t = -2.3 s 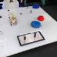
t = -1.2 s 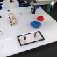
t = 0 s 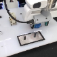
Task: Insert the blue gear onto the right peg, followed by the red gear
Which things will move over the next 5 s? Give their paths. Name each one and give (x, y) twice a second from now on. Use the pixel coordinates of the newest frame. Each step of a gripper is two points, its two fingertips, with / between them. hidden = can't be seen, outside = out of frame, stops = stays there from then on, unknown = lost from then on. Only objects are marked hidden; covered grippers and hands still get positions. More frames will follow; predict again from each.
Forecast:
blue gear: (36, 24) (36, 24) (36, 24) (36, 24) (38, 24) (40, 23) (43, 21) (43, 24) (41, 28) (39, 31) (38, 32)
robot gripper: (33, 28)/(46, 25) (33, 28)/(46, 25) (32, 27)/(45, 25) (31, 27)/(45, 24) (34, 26)/(44, 24) (36, 25)/(45, 23) (38, 24)/(49, 22) (38, 27)/(50, 25) (35, 31)/(48, 29) (33, 34)/(45, 32) (32, 35)/(45, 32)

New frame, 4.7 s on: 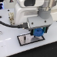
blue gear: (38, 32) (38, 32) (38, 32) (37, 32) (36, 32) (37, 32) (37, 32) (36, 34) (35, 36) stops
robot gripper: (33, 35)/(45, 33) (32, 35)/(45, 32) (32, 35)/(44, 32) (31, 35)/(43, 33) (30, 35)/(43, 33) (31, 35)/(43, 33) (31, 35)/(43, 33) (30, 38)/(42, 35) (30, 39)/(42, 37) (29, 38)/(45, 35) (29, 31)/(46, 27)

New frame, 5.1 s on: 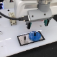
red gear: (41, 18) (41, 18) (41, 18) (41, 18) (41, 18) (41, 18) (42, 17) (43, 17) (44, 15) (46, 13) (45, 15)
robot gripper: (29, 29)/(46, 26) (32, 23)/(47, 20) (36, 19)/(49, 17) (36, 20)/(49, 17) (36, 20)/(48, 18) (36, 21)/(48, 19) (38, 20)/(47, 18) (39, 19)/(47, 17) (41, 17)/(48, 16) (42, 15)/(49, 14) (41, 17)/(49, 15)

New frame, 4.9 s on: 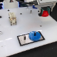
red gear: (45, 14) (44, 18) (42, 25) (40, 30) (38, 32) (38, 31) (38, 31) (37, 31) (37, 31) (37, 30) (36, 33)
robot gripper: (41, 16)/(49, 15) (40, 20)/(48, 19) (37, 27)/(47, 26) (35, 33)/(45, 31) (34, 35)/(43, 33) (33, 34)/(43, 32) (33, 34)/(43, 32) (33, 34)/(42, 32) (33, 33)/(42, 31) (33, 33)/(42, 31) (31, 35)/(41, 34)

